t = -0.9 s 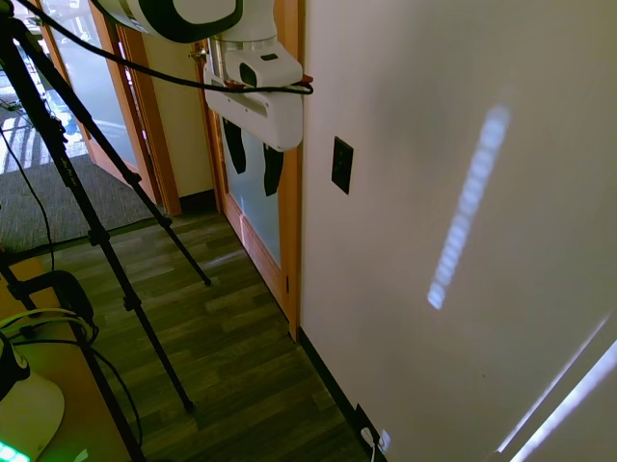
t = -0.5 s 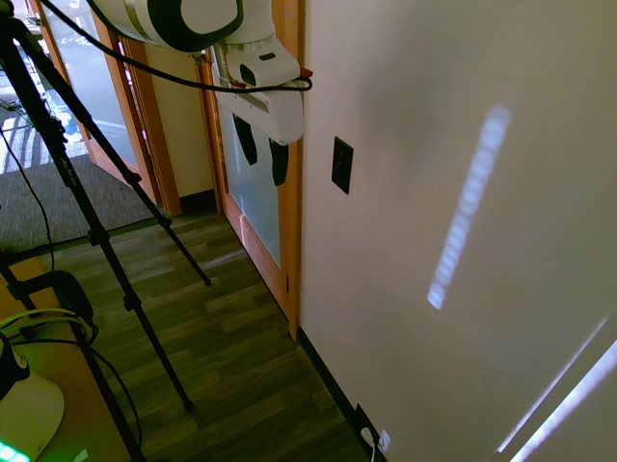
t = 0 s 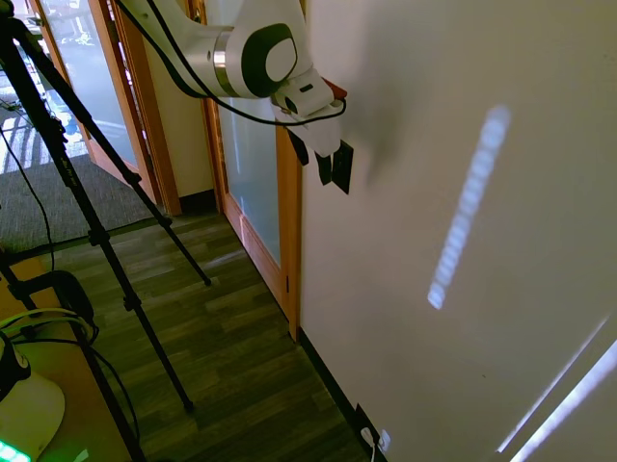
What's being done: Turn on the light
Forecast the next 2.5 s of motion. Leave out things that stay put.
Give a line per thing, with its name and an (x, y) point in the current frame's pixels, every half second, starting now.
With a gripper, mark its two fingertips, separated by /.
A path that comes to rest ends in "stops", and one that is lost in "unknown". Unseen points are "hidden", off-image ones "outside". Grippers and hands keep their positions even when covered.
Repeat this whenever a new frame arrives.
robot gripper: (305, 165)/(325, 185) (319, 170)/(336, 186) (330, 174)/(344, 186) (333, 175)/(342, 182) (337, 175)/(344, 179) (341, 163)/(346, 167)

